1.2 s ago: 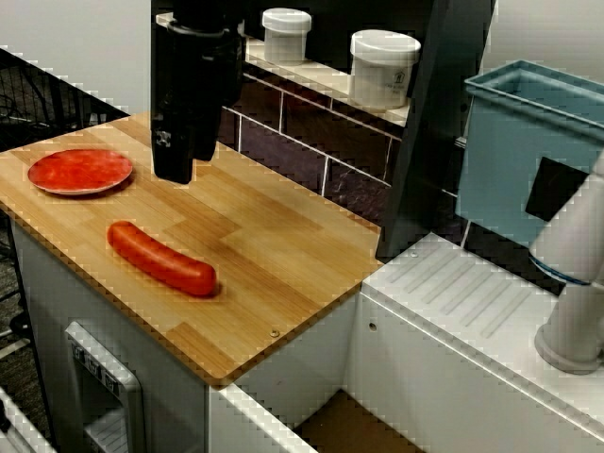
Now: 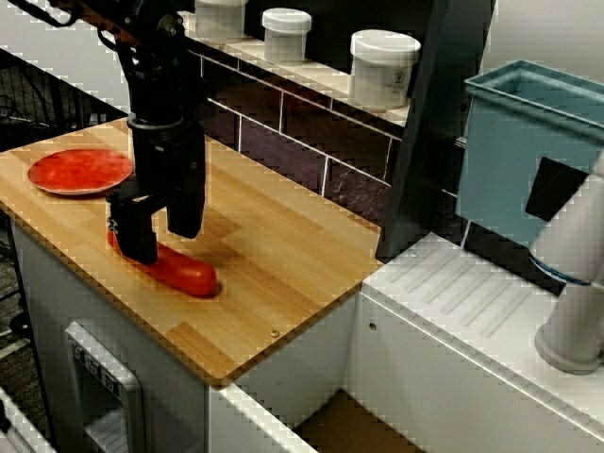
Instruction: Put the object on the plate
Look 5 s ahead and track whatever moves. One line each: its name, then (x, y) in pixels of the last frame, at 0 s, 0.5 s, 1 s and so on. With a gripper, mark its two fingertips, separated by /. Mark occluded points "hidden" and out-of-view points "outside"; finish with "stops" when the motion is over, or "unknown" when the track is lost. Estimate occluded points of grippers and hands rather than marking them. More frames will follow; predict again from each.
red sausage: (161, 260) (161, 260) (161, 260) (158, 262) (151, 237) (135, 197) (115, 174) (96, 150) (90, 154) (87, 164) (87, 166)
black robot gripper: (143, 261)/(187, 235) (138, 271)/(184, 246) (137, 278)/(181, 252) (138, 283)/(177, 258) (135, 255)/(169, 234) (122, 215)/(152, 194) (105, 191)/(129, 171) (87, 167)/(107, 149) (83, 167)/(103, 146) (81, 173)/(105, 148) (81, 168)/(106, 142)

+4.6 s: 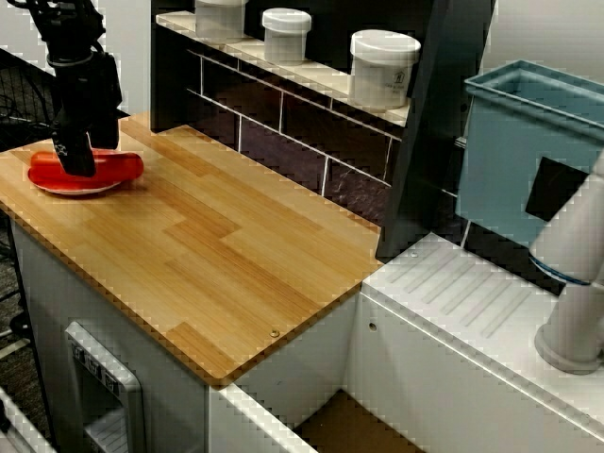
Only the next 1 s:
black robot gripper: (81, 175)/(106, 148) (81, 166)/(106, 141) (81, 158)/(107, 133)

